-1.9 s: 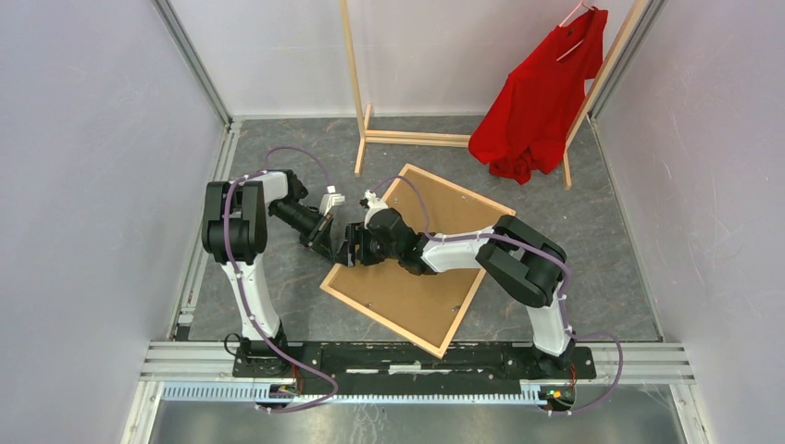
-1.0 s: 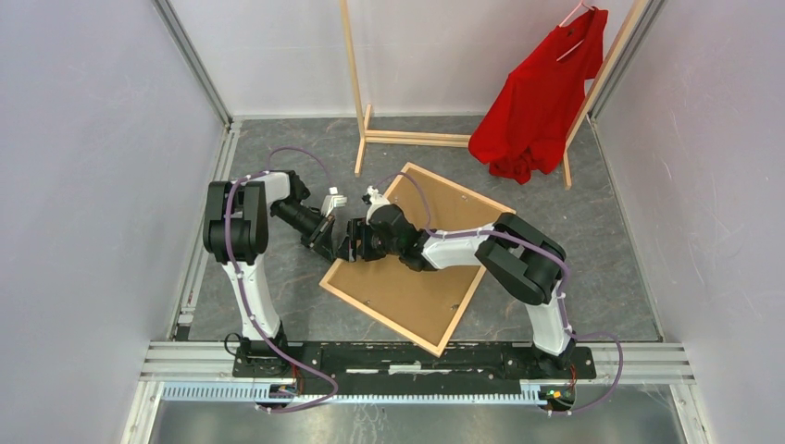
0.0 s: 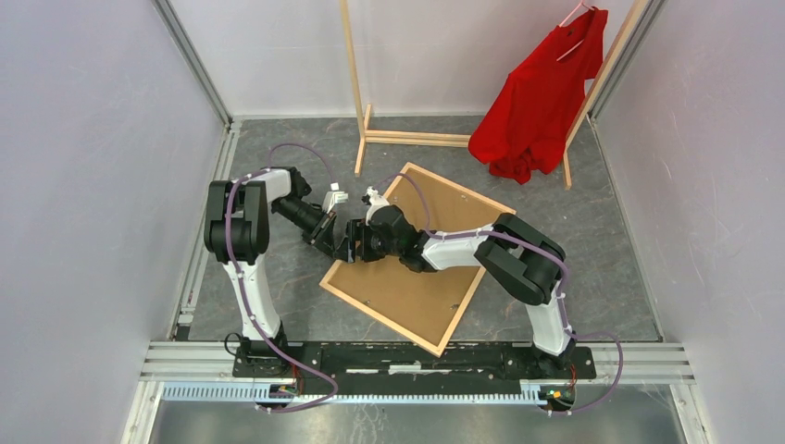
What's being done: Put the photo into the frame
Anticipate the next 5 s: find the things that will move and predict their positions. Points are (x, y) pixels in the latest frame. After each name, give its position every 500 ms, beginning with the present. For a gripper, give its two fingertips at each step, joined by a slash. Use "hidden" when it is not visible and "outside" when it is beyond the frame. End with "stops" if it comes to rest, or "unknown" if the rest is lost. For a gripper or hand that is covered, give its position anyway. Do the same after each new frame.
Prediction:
robot's left gripper: (336, 258)/(337, 259) (337, 260)/(337, 260) (336, 254)/(337, 255) (355, 218)/(358, 220) (363, 223)/(364, 224) (364, 226)/(365, 226) stops
robot's right gripper: (336, 255)/(355, 251) (335, 254)/(354, 251) (343, 246)/(364, 244) (389, 192)/(413, 194) (384, 192)/(406, 194) (377, 197)/(398, 199) (374, 194)/(395, 197) (373, 193)/(393, 196) (374, 195)/(397, 195) (378, 200)/(401, 199) (372, 197)/(394, 197)

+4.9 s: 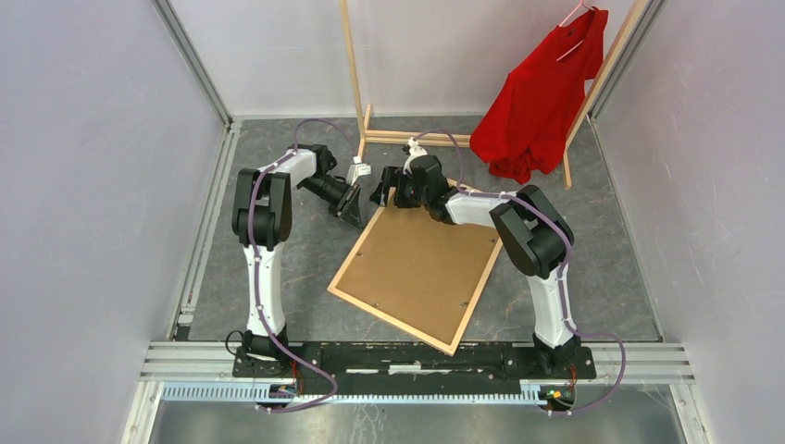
robot's right gripper: (372, 198)/(395, 198) (374, 198)/(398, 197) (429, 185)/(457, 186) (441, 192)/(467, 194) (443, 191)/(468, 193) (441, 190)/(466, 193) (439, 189)/(463, 192) (441, 187)/(466, 190) (443, 188)/(468, 190) (444, 182)/(471, 184) (434, 187)/(462, 187)

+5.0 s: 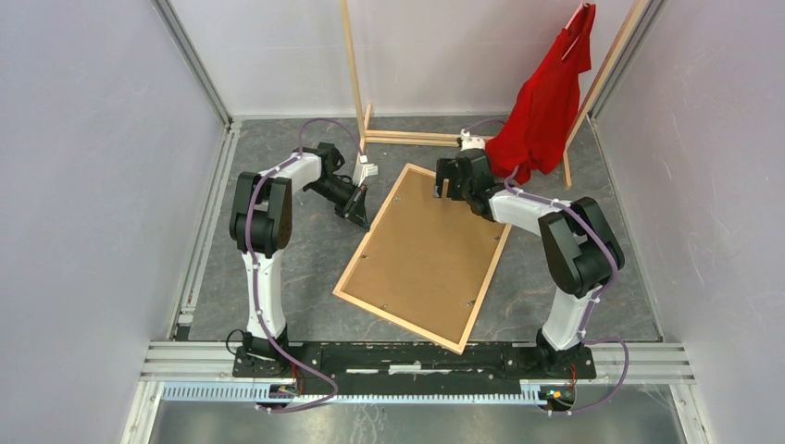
wooden picture frame with photo: (429, 254) (429, 254) (429, 254) (428, 252) (395, 234) (385, 225) (382, 219) (378, 212) stops
robot's left gripper: (369, 230)/(369, 230) (340, 223)/(346, 228) (326, 240)/(334, 252) (317, 245)/(325, 271) (319, 249)/(315, 288) (324, 238)/(320, 258) (323, 234)/(321, 241) (320, 223)/(319, 230) (318, 226)/(317, 234) (317, 225)/(316, 233) (315, 205)/(312, 239)
robot's right gripper: (436, 186)/(464, 186) (384, 273)/(405, 250) (412, 336)/(423, 311) (419, 328)/(420, 325) (372, 294)/(373, 292) (365, 284)/(366, 282) (381, 260)/(404, 229) (445, 288)/(462, 251) (434, 266)/(448, 234) (420, 267)/(429, 239) (417, 247)/(421, 236)

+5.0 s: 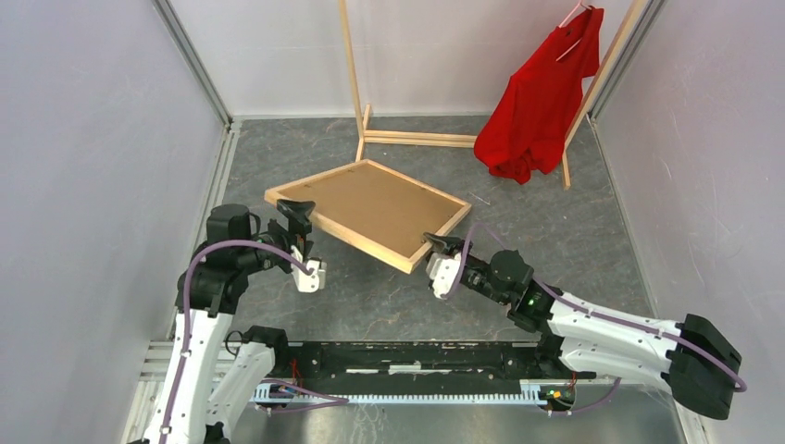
wooden picture frame with photo: (374, 211) (376, 193) (387, 178) (410, 179) (419, 203) (418, 232) (416, 246) stops
robot's left gripper: (314, 203)/(313, 238) (291, 127)/(317, 172) (284, 102)/(318, 139) (273, 128)/(306, 150) (279, 162)/(307, 184) (284, 186)/(309, 208) (286, 191)/(310, 214) (290, 198)/(313, 219) (290, 222)/(316, 230) (285, 214)/(313, 219) (287, 204)/(316, 208)
robot's right gripper: (417, 246)/(422, 235) (415, 207)/(421, 198) (425, 195)/(432, 188) (464, 190)/(470, 190) (469, 233)/(473, 235) (467, 270)/(469, 274) (465, 267)/(475, 288) (481, 255)/(505, 272) (550, 241)/(585, 255) (554, 222)/(590, 235) (537, 216)/(573, 221)

